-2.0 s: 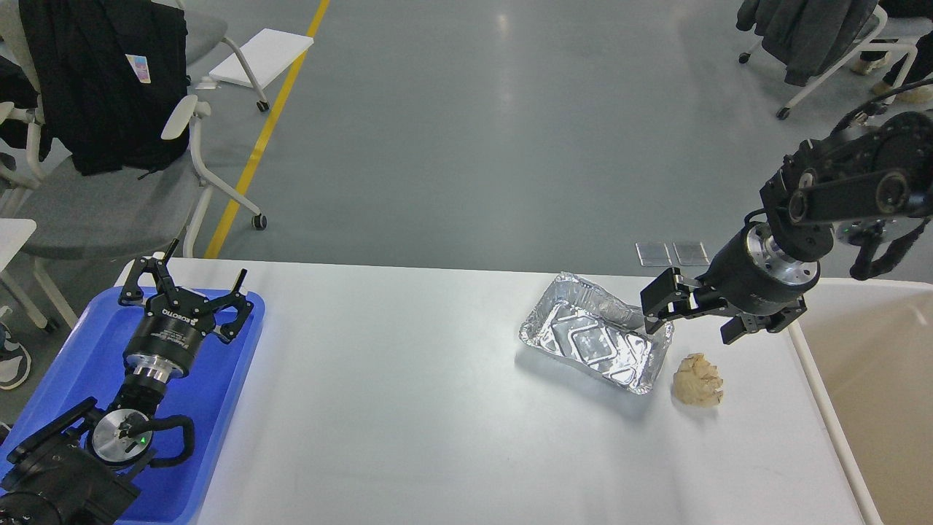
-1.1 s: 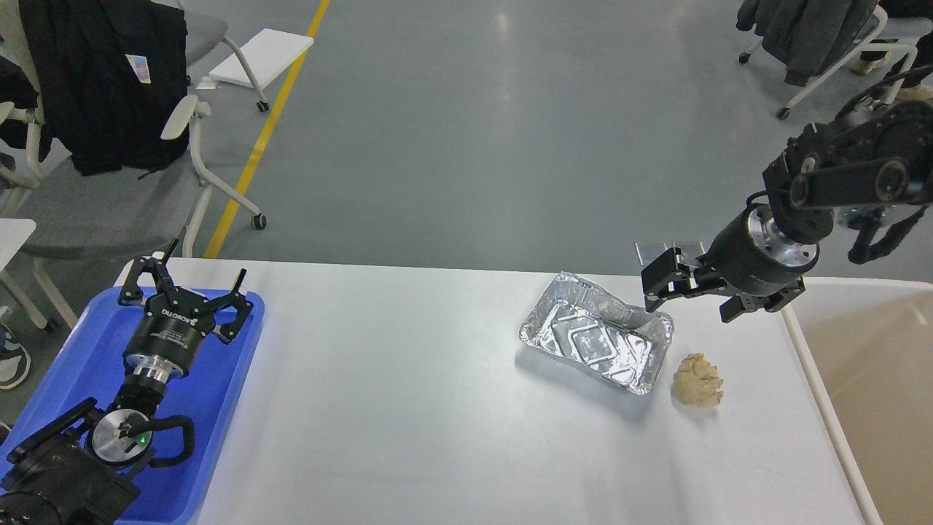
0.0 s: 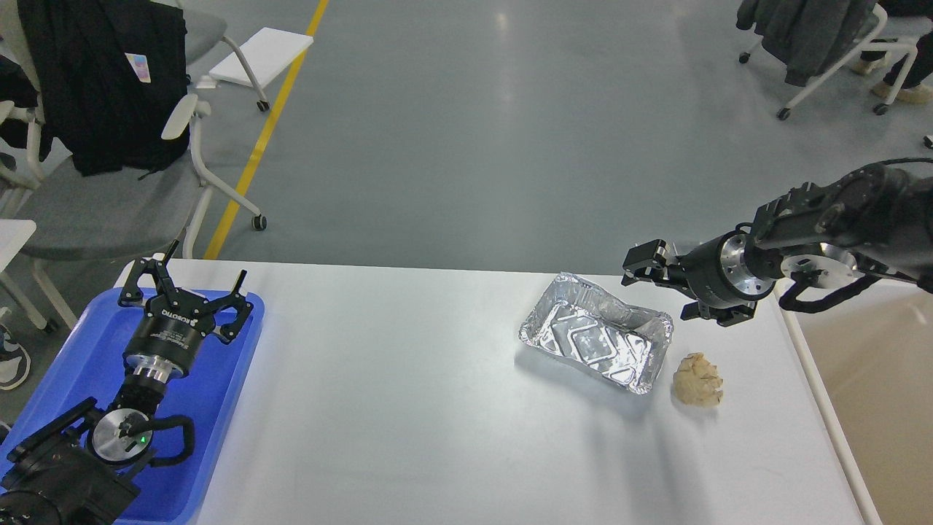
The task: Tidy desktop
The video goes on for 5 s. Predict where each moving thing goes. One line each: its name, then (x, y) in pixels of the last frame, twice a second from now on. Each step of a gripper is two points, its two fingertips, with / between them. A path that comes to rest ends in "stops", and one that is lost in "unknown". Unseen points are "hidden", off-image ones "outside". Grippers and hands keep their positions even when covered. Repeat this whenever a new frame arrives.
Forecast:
aluminum foil tray: (595, 334) (595, 334) (595, 334) (595, 334) (595, 334) (593, 334) (586, 334) (581, 319) (579, 286) (586, 219) (601, 182)
robot's right gripper: (626, 264)/(677, 296) (637, 294)/(683, 325) (636, 312)/(681, 342) (630, 322)/(670, 348) (633, 335)/(665, 355) (635, 347)/(659, 361) (638, 358)/(638, 358) (634, 352)/(634, 352) (635, 305)/(635, 305) (654, 230)/(654, 230) (673, 193)/(673, 193)

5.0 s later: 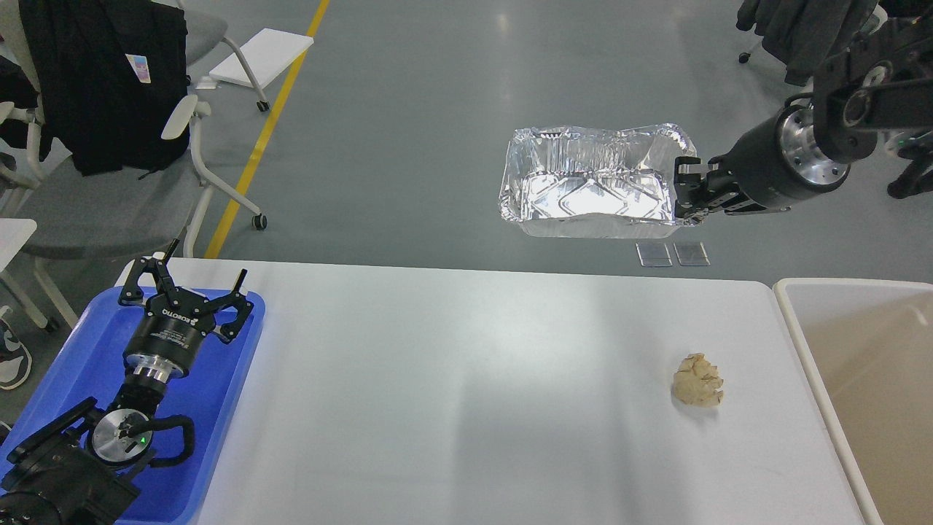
aluminum foil tray: (598, 182) (732, 172) (909, 225) (928, 302) (908, 360) (894, 386) (889, 404) hidden hidden hidden hidden
robot's right gripper: (672, 193)/(672, 193) (801, 184)/(801, 184) outside outside outside outside outside outside outside (788, 140)/(842, 170) (670, 224)/(734, 234)

